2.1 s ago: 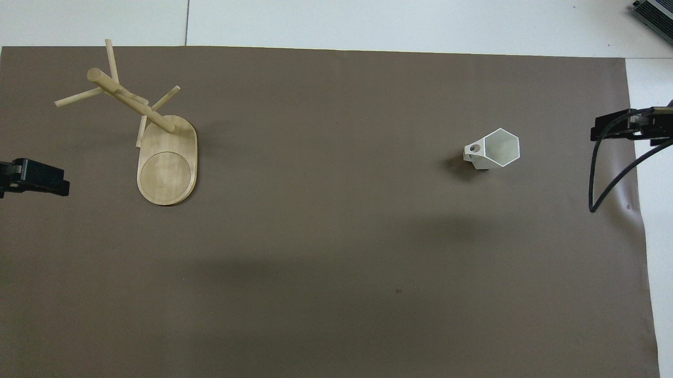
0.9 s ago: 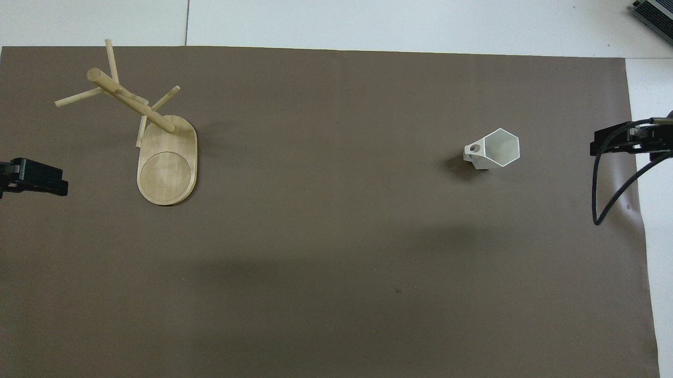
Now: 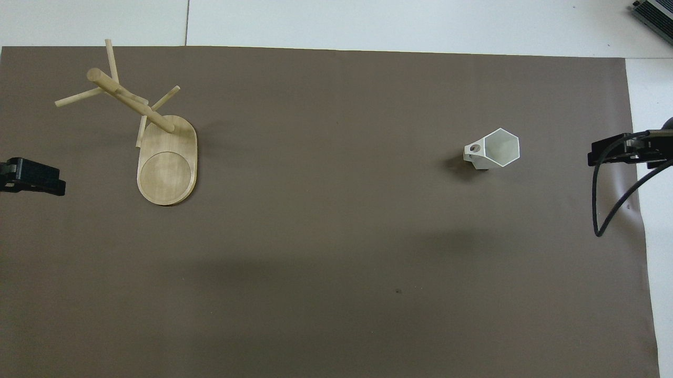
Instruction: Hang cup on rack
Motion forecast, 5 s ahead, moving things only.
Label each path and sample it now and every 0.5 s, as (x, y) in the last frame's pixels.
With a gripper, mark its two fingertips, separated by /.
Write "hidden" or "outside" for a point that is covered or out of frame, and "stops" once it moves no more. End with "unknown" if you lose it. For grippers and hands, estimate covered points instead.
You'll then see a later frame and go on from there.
white hexagonal cup: (492, 149) (492, 149) (492, 149) (492, 149) (492, 149) (492, 149) (492, 149) (492, 147) (493, 145) (491, 142) (482, 134)
robot's right gripper: (648, 162)/(593, 159) (642, 162)/(587, 160) (634, 158)/(580, 157) (597, 147)/(550, 146) (557, 139)/(516, 138) (533, 140)/(495, 139) (531, 141)/(493, 140) (517, 143)/(502, 142) (511, 143)/(508, 142) (512, 141)/(510, 141) (504, 130)/(502, 129)

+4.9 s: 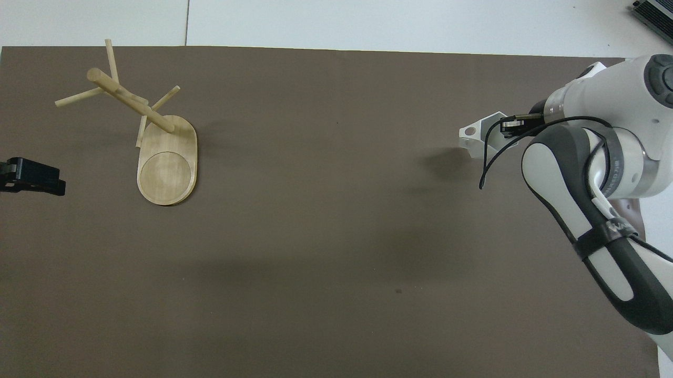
white hexagonal cup: (487, 135) (468, 129) (400, 125) (349, 136) (296, 143) (258, 145) (245, 143) stops
robot's left gripper: (56, 189)/outside (56, 189)/outside (60, 189)/outside (112, 171)/(58, 194) (176, 142)/(143, 188) (190, 117)/(181, 176) (198, 114)/(203, 172) (189, 108)/(202, 162) (215, 130)/(220, 181) (217, 134)/(220, 186) (221, 133)/(224, 185)
robot's right gripper: (508, 132)/(506, 132) (488, 128)/(485, 128) (419, 126)/(417, 125) (367, 136)/(365, 135) (318, 142)/(316, 141) (284, 146)/(282, 146) (273, 145)/(270, 144) stops

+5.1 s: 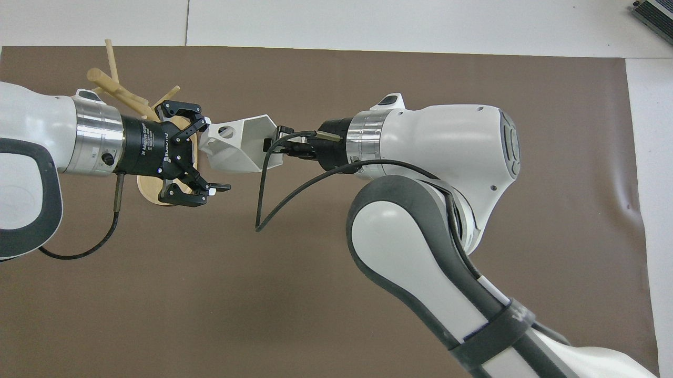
white hexagonal cup: (242, 144) (242, 144) (242, 145) (243, 146) (245, 148) (242, 146) (229, 137) (210, 130) (185, 124) (166, 116) (163, 111)
robot's left gripper: (221, 133)/(225, 184) (224, 133)/(230, 184) (227, 135)/(233, 181) (230, 139)/(235, 176) (232, 141)/(237, 178) (230, 141)/(236, 177) (215, 139)/(228, 170) (190, 140)/(211, 163) (165, 139)/(190, 157) (149, 134)/(177, 146) (149, 131)/(178, 140)
robot's right gripper: (269, 146)/(267, 145) (269, 146)/(267, 145) (269, 147)/(267, 146) (269, 147)/(267, 147) (273, 146)/(263, 143) (292, 149)/(253, 137) (299, 139)/(260, 126) (325, 127)/(286, 120) (421, 117)/(383, 119) (506, 130)/(467, 132) (553, 142)/(509, 145)

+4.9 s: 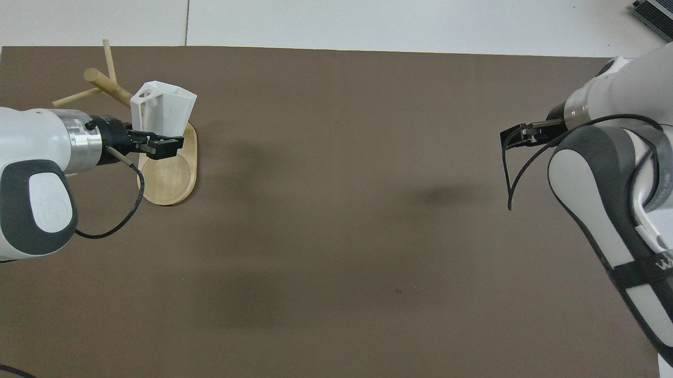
white hexagonal cup: (163, 111) (165, 109) (155, 101) (152, 99) (144, 98) (146, 99) (149, 102) stops
robot's left gripper: (149, 131)/(178, 141) (152, 129)/(181, 137) (144, 121)/(173, 126) (144, 119)/(173, 123) (136, 118)/(165, 121) (138, 120)/(166, 123) (136, 121)/(168, 125) (132, 129)/(169, 136) (120, 136)/(158, 148) (95, 139)/(129, 171) (112, 143)/(117, 194)
robot's right gripper: (547, 141)/(504, 144) (592, 148)/(542, 150) (636, 151)/(582, 148) (662, 152)/(606, 149) outside/(616, 151) outside/(618, 155) (671, 175)/(614, 170) (667, 182)/(611, 178) (662, 179)/(605, 176) (657, 176)/(601, 173) (656, 178)/(600, 175)

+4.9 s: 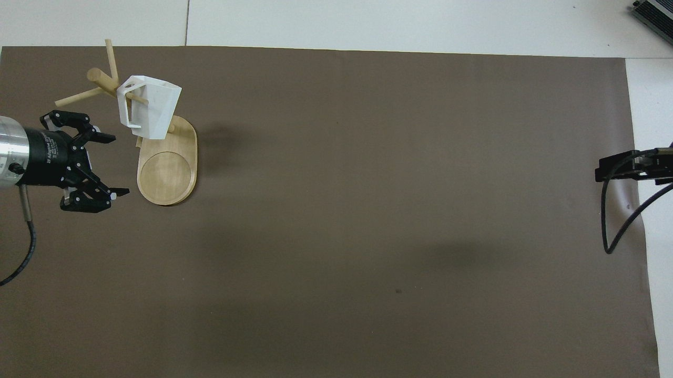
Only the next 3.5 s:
robot's left gripper: (108, 141)/(122, 189) (118, 152)/(97, 202) (117, 170)/(71, 199) (94, 167)/(37, 177) (74, 166)/(14, 167) (65, 181)/(3, 179) (59, 183)/outside (59, 179)/outside

